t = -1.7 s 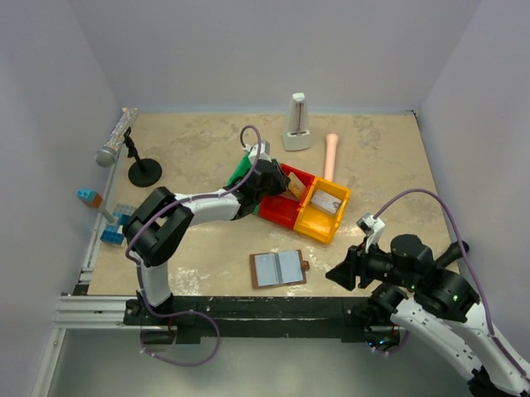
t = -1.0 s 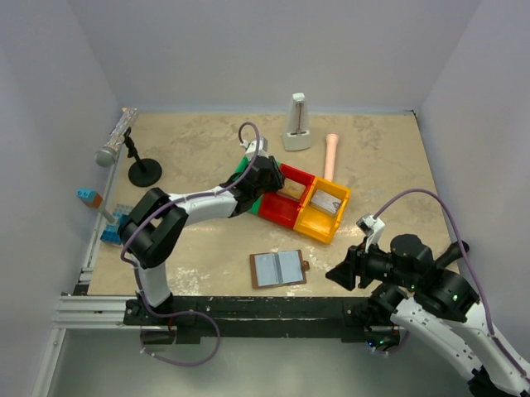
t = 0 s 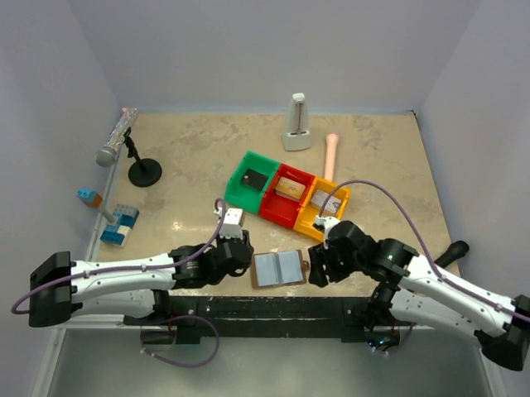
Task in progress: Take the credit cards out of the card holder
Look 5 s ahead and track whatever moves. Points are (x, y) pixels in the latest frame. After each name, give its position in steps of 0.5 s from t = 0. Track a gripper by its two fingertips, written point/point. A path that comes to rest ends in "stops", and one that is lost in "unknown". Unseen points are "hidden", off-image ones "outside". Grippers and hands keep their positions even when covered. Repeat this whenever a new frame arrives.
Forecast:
robot's left gripper: (243, 247)/(252, 248) (222, 262)/(234, 260) (222, 268)/(233, 266) (224, 268)/(234, 267) (226, 266)/(236, 266) (246, 260)/(260, 263) (266, 261)/(282, 267) (270, 263)/(283, 267) stops
robot's right gripper: (310, 280)/(324, 272) (298, 265)/(322, 257) (298, 264)/(317, 258) (304, 265)/(312, 262) (303, 262)/(303, 262) (292, 263)/(292, 263) (293, 264)/(293, 264) stops

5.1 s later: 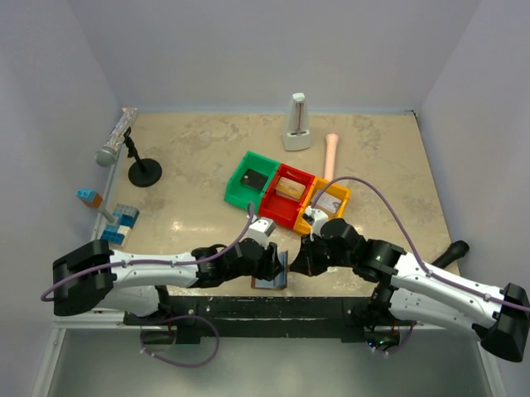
robot's left gripper: (273, 264)/(283, 268) (265, 260)/(276, 263) (261, 257)/(272, 260) (266, 263)/(271, 264) (260, 266)/(264, 267) (260, 267)/(263, 267) stops
robot's right gripper: (292, 268)/(292, 268) (292, 268)/(292, 268) (296, 268)/(296, 268) (306, 270)/(306, 270) (308, 266)/(321, 264) (279, 265)/(280, 264) (272, 274)/(277, 274) (274, 277)/(279, 276) (274, 276)/(279, 276) (274, 273)/(279, 274) (273, 271)/(279, 272)

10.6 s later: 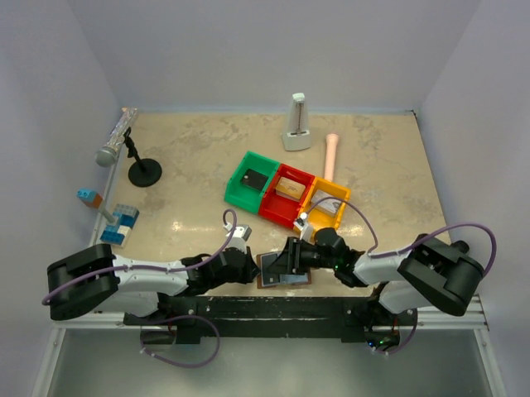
black credit card: (270, 270) (271, 269) (273, 269) (275, 269) (278, 269) (280, 268) (282, 267) (287, 260) (283, 263) (278, 272) (275, 275)
robot's left gripper: (260, 270)/(260, 270) (260, 270)/(260, 270) (261, 270)/(261, 270) (260, 270)/(260, 270) (260, 270)/(260, 270) (260, 270)/(260, 270) (259, 271)/(259, 271) (255, 270)/(255, 270) (250, 253)/(263, 256) (251, 248)/(259, 256) (256, 265)/(260, 274)
robot's right gripper: (267, 270)/(272, 271) (265, 271)/(270, 272) (267, 272)/(273, 272) (270, 273)/(276, 272) (272, 272)/(278, 272) (275, 271)/(279, 271) (281, 270)/(281, 270) (289, 264)/(289, 264) (289, 257)/(289, 257) (279, 279)/(279, 279) (278, 278)/(278, 278)

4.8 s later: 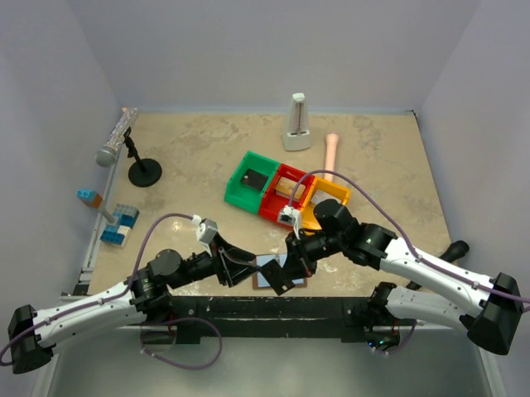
black credit card: (277, 277) (274, 273) (273, 273) (271, 271) (266, 260) (261, 248) (245, 208) (246, 188) (252, 181) stops
robot's left gripper: (256, 257)/(261, 266) (258, 268)/(260, 275) (261, 271)/(262, 277) (261, 272)/(262, 274) (262, 273)/(262, 273) (259, 263)/(259, 263) (234, 208)/(234, 208) (240, 193)/(240, 193) (246, 183)/(246, 183) stops
robot's right gripper: (279, 280)/(279, 280) (277, 276)/(277, 276) (275, 276)/(275, 276) (274, 276)/(274, 276) (275, 277)/(275, 277) (280, 279)/(285, 269) (300, 267)/(309, 256) (305, 269)/(314, 258) stops

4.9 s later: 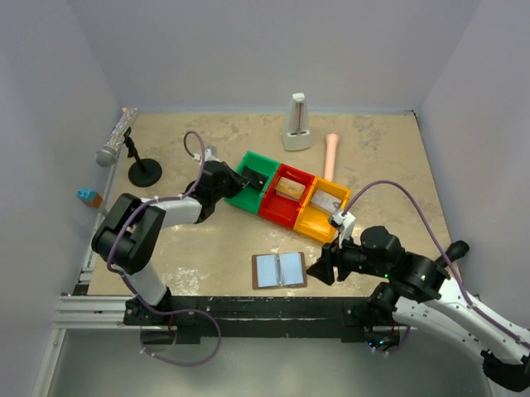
robot's left gripper: (248, 181)/(248, 181) (248, 182)/(248, 181) (248, 182)/(251, 180) (247, 183)/(251, 179) (243, 186)/(243, 186) (245, 186)/(245, 186) (246, 191)/(246, 191) (249, 189)/(249, 189) (251, 187)/(251, 187) (252, 184)/(252, 184) (248, 179)/(248, 179)
robot's right gripper: (307, 271)/(317, 261) (307, 271)/(317, 261) (307, 271)/(317, 261) (307, 271)/(317, 261) (307, 270)/(317, 261) (306, 269)/(316, 260) (307, 261)/(319, 253) (309, 258)/(321, 251) stops

